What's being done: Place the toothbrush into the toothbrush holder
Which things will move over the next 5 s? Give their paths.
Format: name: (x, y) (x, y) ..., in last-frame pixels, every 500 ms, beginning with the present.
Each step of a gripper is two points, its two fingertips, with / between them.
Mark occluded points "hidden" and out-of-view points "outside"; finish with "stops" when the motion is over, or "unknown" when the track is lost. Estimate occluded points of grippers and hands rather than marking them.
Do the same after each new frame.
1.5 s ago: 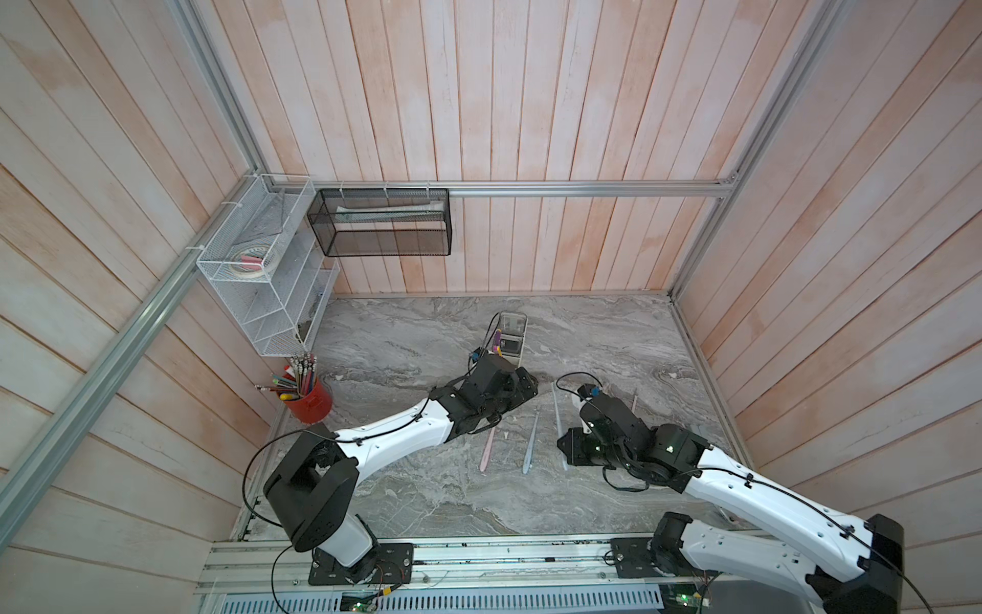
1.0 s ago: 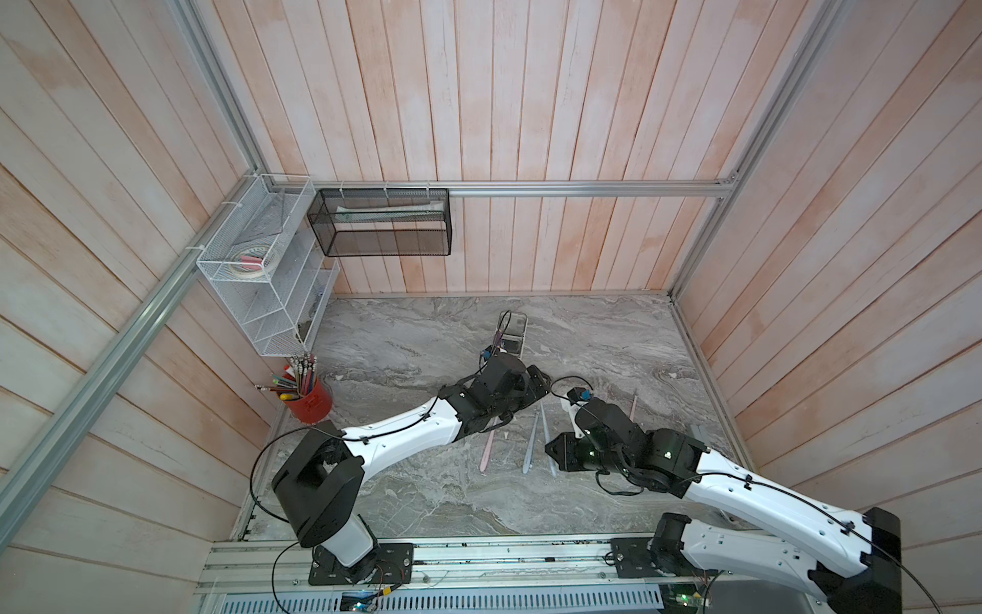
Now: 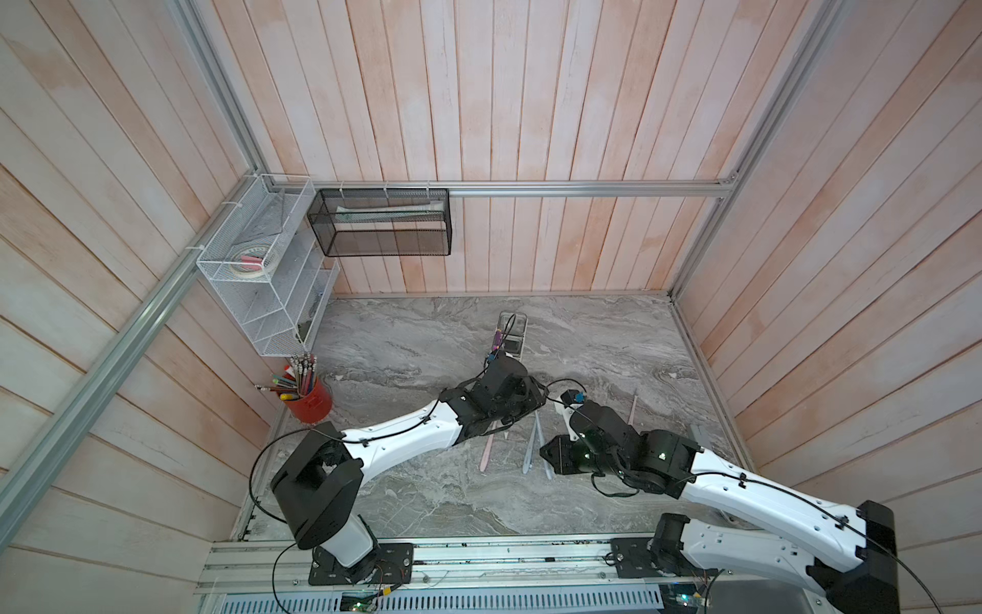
light blue toothbrush: (543, 437) (542, 437) (542, 437) (541, 437) (538, 429) (526, 391) (505, 373) hidden hidden hidden hidden
robot's left gripper: (533, 400)/(548, 391) (535, 399)/(546, 393) (537, 398)/(543, 395) (537, 399)/(539, 398) (529, 395)/(531, 394) (517, 336)/(519, 336) (494, 314)/(497, 314) (497, 308)/(500, 308) (509, 315)/(511, 315) (509, 305)/(512, 306) (511, 307)/(514, 307)
robot's right gripper: (541, 451)/(546, 451) (541, 452)/(546, 451) (540, 452)/(546, 452) (541, 453)/(546, 453) (534, 448)/(558, 446) (577, 427)/(607, 424) (579, 431)/(613, 427) (572, 433)/(606, 427) stops

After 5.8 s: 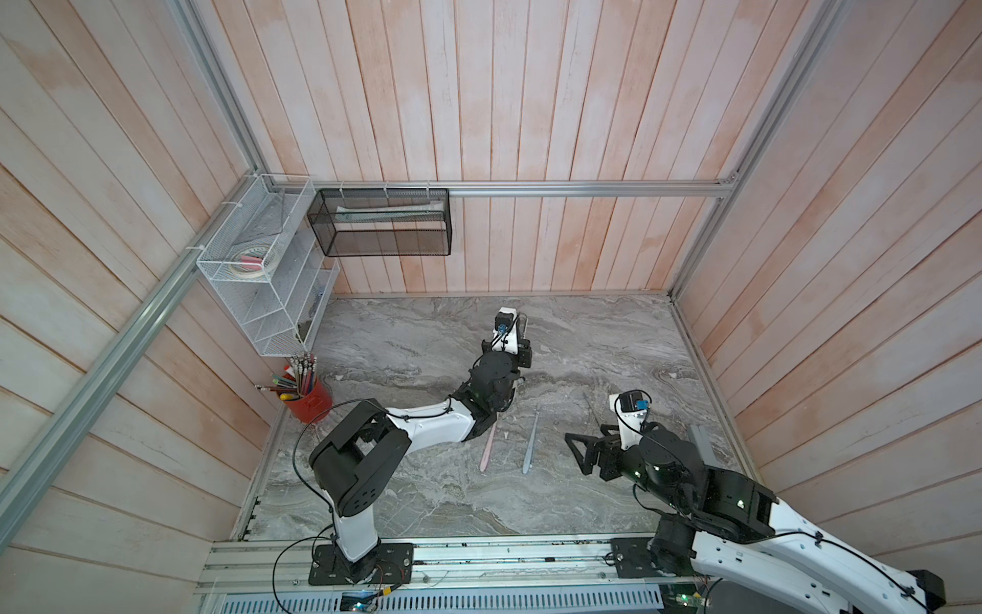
robot's left gripper: (516, 319)/(518, 320) (518, 323)/(521, 323) (517, 328)/(523, 329) (517, 330)/(525, 331) (507, 303)/(541, 310) (474, 297)/(520, 299) (446, 361)/(489, 360) (436, 385)/(478, 381) stops
robot's right gripper: (566, 436)/(600, 428) (566, 437)/(599, 428) (566, 437)/(599, 428) (566, 437)/(599, 428) (585, 414)/(624, 418) (626, 394)/(663, 415) (630, 401)/(658, 414) (629, 400)/(647, 407) (630, 398)/(642, 403) (632, 396)/(638, 398) (634, 393)/(637, 394)

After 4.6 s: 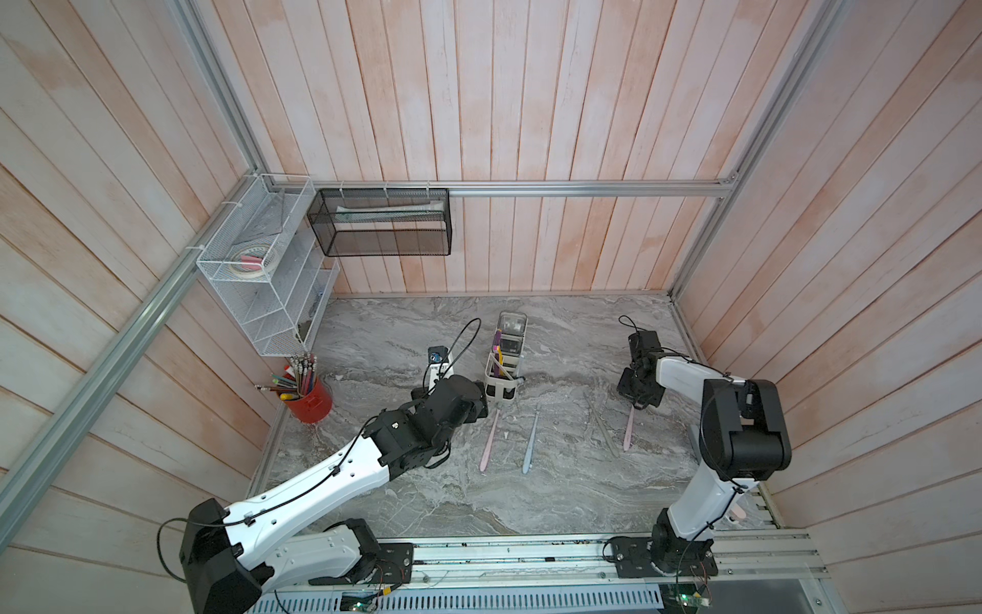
pale pink toothbrush: (631, 419) (626, 418) (626, 418) (626, 418) (624, 418) (624, 417) (625, 417) (626, 416) (598, 410) (568, 415) (553, 421)
robot's left gripper: (438, 388)/(480, 385) (440, 389)/(482, 385) (449, 393)/(489, 389) (450, 395)/(491, 392) (451, 396)/(491, 393) (452, 396)/(492, 393) (453, 397)/(493, 394) (455, 399)/(495, 396) (468, 404)/(506, 400) (500, 391)/(535, 383) (517, 384)/(548, 373)
robot's right gripper: (632, 396)/(637, 398) (635, 390)/(638, 392) (624, 393)/(640, 399) (618, 421)/(633, 428) (614, 429)/(627, 435) (617, 428)/(625, 432) (619, 428)/(624, 431) (624, 426)/(630, 429) (597, 422)/(603, 424) (565, 427)/(571, 427) (552, 436)/(557, 436)

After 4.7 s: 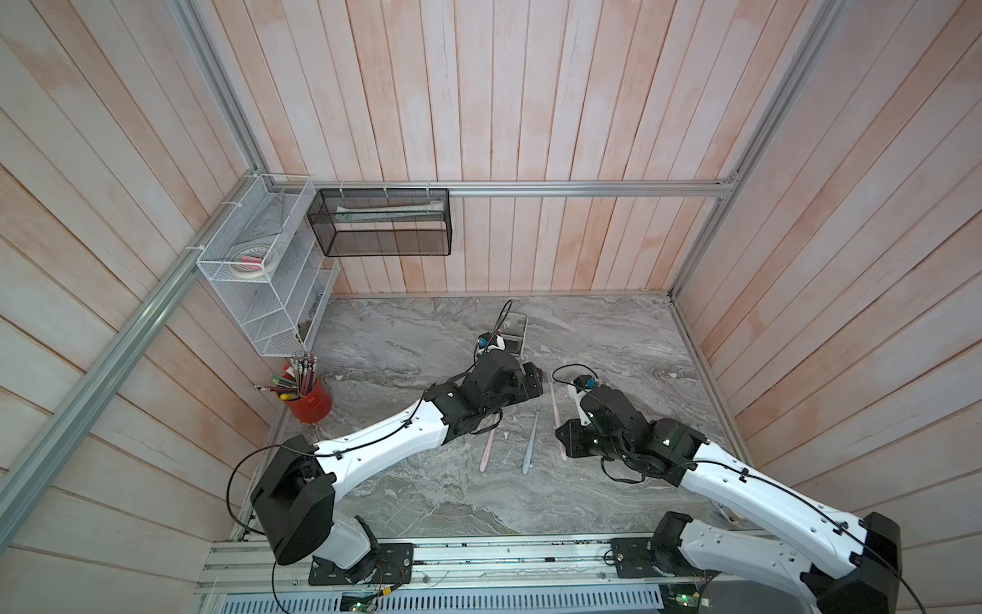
pale pink toothbrush: (557, 419) (550, 423) (546, 425) (545, 425) (545, 425) (545, 425) (532, 403) (514, 375) (497, 356) hidden hidden
robot's left gripper: (508, 384)/(542, 374) (522, 385)/(551, 374) (534, 386)/(554, 378) (539, 387)/(554, 381) (542, 388)/(550, 385) (542, 389)/(545, 387) (533, 380)/(535, 379) (505, 326)/(508, 326) (496, 319)/(499, 320) (505, 324)/(508, 325) (510, 312)/(513, 312)
robot's right gripper: (557, 433)/(562, 432) (549, 437)/(554, 436) (546, 437)/(551, 437) (544, 438)/(549, 437) (544, 437)/(549, 437) (544, 437)/(549, 436) (538, 437)/(560, 434) (573, 417)/(605, 412) (568, 430)/(601, 422) stops

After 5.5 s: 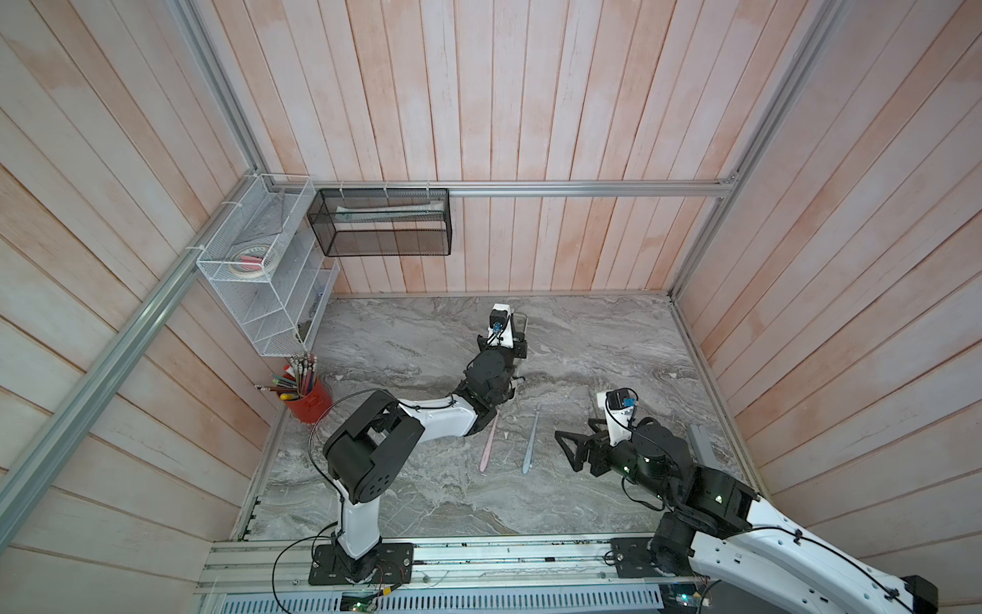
robot's left gripper: (509, 310)/(511, 310) (511, 311)/(514, 311) (513, 313)/(517, 313) (513, 316)/(519, 317) (511, 316)/(525, 318) (516, 308)/(539, 314) (493, 265)/(536, 273) (463, 329)/(503, 333) (454, 357)/(493, 358) (453, 362)/(491, 362) (453, 365)/(490, 365)
robot's right gripper: (556, 433)/(588, 422) (554, 436)/(584, 424) (553, 438)/(583, 426) (554, 438)/(584, 426) (554, 439)/(584, 426) (559, 431)/(591, 424) (594, 401)/(623, 409) (589, 399)/(611, 401) (589, 401)/(604, 402) (592, 420)/(609, 422) (593, 432)/(608, 434)

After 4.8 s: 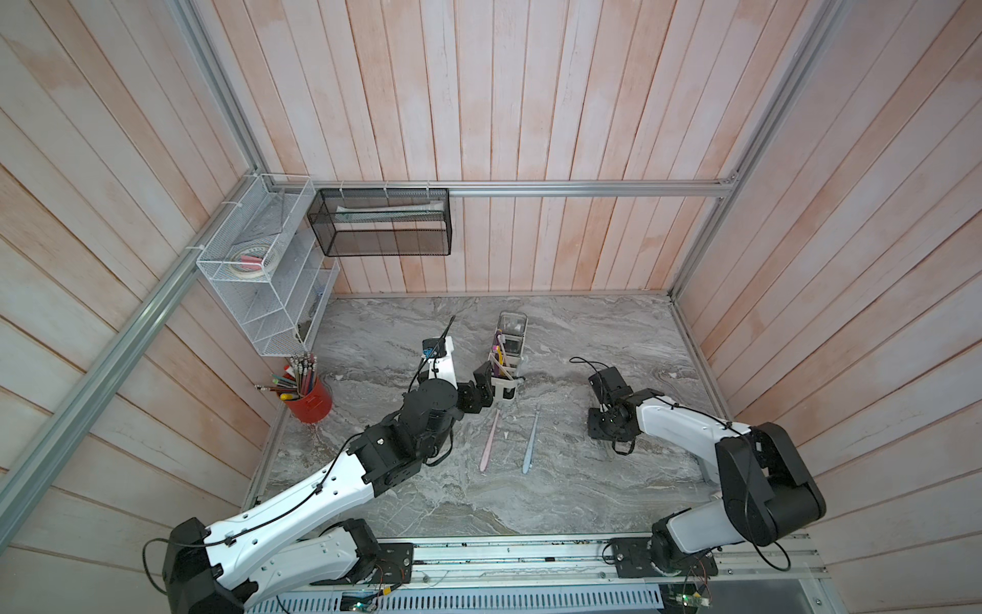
grey toothbrush: (601, 430) (600, 430) (598, 427) (591, 421) (574, 414) (555, 415) (548, 416) (544, 417) stops
robot's left gripper: (452, 364)/(490, 365) (453, 366)/(491, 365) (455, 367)/(492, 367) (459, 373)/(495, 372) (482, 384)/(515, 381) (513, 389)/(542, 382) (532, 392)/(552, 384) (535, 398)/(551, 390) (532, 395)/(546, 389) (530, 390)/(540, 386) (530, 387)/(536, 384)
robot's right gripper: (595, 431)/(610, 432) (595, 433)/(604, 434) (596, 433)/(601, 433) (592, 433)/(597, 433) (572, 423)/(577, 423) (554, 429)/(559, 429) (548, 429)/(552, 428) (544, 431)/(548, 430) (541, 431)/(545, 430) stops

